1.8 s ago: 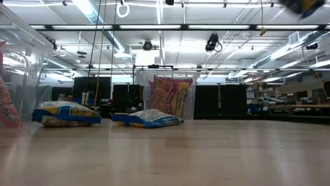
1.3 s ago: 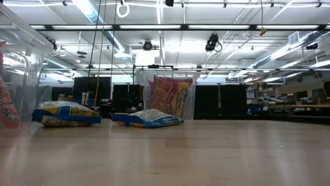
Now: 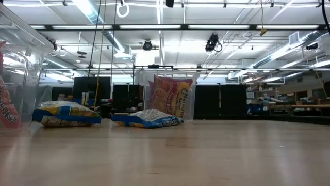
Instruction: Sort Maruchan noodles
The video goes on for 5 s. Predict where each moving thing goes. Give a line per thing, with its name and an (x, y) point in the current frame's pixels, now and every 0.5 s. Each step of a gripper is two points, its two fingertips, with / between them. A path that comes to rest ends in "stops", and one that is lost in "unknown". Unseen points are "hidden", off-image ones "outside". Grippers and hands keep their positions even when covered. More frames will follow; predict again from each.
robot's left gripper: outside outside outside outside outside outside outside outside (193, 3)/outside stops

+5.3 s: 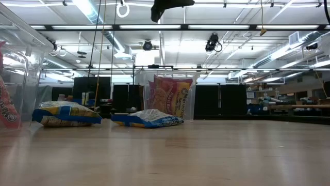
blue and yellow ramen packet: (147, 119) (147, 119) (147, 119) (147, 119) (147, 119) (147, 118) (159, 88) (179, 39) (191, 8) (192, 5) (192, 4)
robot's left gripper: (193, 3)/outside (193, 3)/outside (185, 52)/(191, 42) (148, 89)/(157, 86) (149, 97)/(162, 94) (150, 113)/(162, 113) (154, 113)/(154, 113) (189, 6)/(189, 6) outside outside outside

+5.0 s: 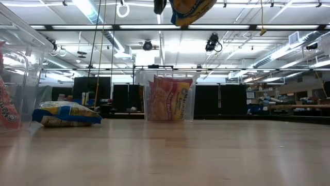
blue and yellow ramen packet: (192, 4) (192, 3) (191, 2) (195, 4) (267, 5) hidden hidden hidden hidden hidden hidden
robot's left gripper: outside outside outside outside outside outside outside outside (120, 33)/(124, 24) (81, 81)/(94, 78) (79, 109)/(93, 107)

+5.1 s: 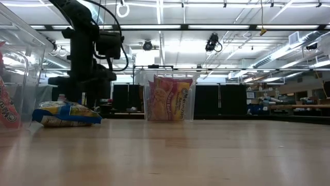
blue and yellow ramen packet: (67, 115) (68, 113) (164, 29) hidden hidden hidden hidden hidden hidden hidden hidden
robot's left gripper: (77, 109)/(91, 108) (84, 117)/(87, 117) (169, 15)/(169, 14) outside outside outside outside outside outside outside outside

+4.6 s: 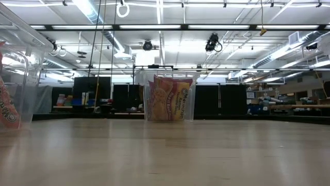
robot's left gripper: outside outside outside outside outside outside outside (142, 5)/outside outside (91, 10)/(91, 9) (79, 8)/(78, 6)

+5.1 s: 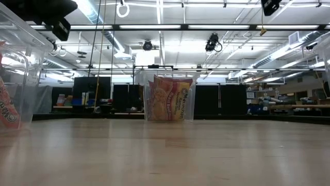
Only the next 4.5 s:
robot's left gripper: (78, 7)/(77, 6) (79, 6)/(78, 4) (77, 2)/(75, 1) (74, 24)/(73, 23) (62, 16)/(60, 14) (79, 38)/(78, 37) stops
robot's right gripper: outside outside outside (275, 6)/(273, 8) (274, 7)/(272, 10) (258, 35)/(257, 36) (258, 40)/(257, 42) stops

